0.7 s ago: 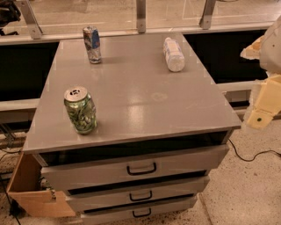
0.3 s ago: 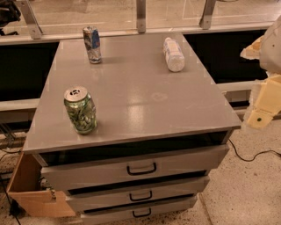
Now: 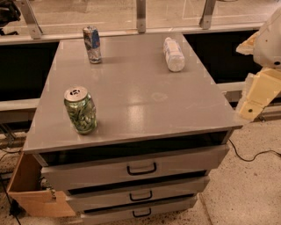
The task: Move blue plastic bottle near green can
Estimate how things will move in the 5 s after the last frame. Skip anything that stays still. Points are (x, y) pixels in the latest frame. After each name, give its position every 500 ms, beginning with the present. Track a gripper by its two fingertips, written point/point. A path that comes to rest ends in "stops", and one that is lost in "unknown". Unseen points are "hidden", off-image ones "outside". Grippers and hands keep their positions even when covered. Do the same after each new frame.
clear plastic bottle with blue-white label: (174, 54) (174, 54) (174, 54) (174, 54) (174, 54) (174, 54) (174, 54) (175, 54) (174, 52) (168, 52) (156, 57)
robot gripper: (239, 120)/(238, 50) (211, 99)/(223, 40) (188, 84)/(206, 38) (169, 72)/(187, 39) (159, 64)/(175, 41) (158, 62)/(173, 42) (159, 62)/(174, 43) (167, 64)/(178, 48) (171, 64)/(180, 49) (170, 64)/(178, 50) (164, 69)/(172, 54)

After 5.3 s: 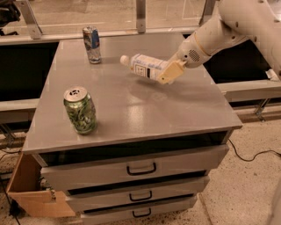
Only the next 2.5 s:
clear plastic bottle with blue-white label: (149, 69) (136, 83) (122, 94) (113, 99) (108, 103) (107, 106)
robot gripper: (160, 82)/(167, 65) (151, 96)/(156, 76) (140, 107)/(144, 84) (131, 113)/(134, 88) (124, 117)/(128, 91) (126, 121)/(129, 92)

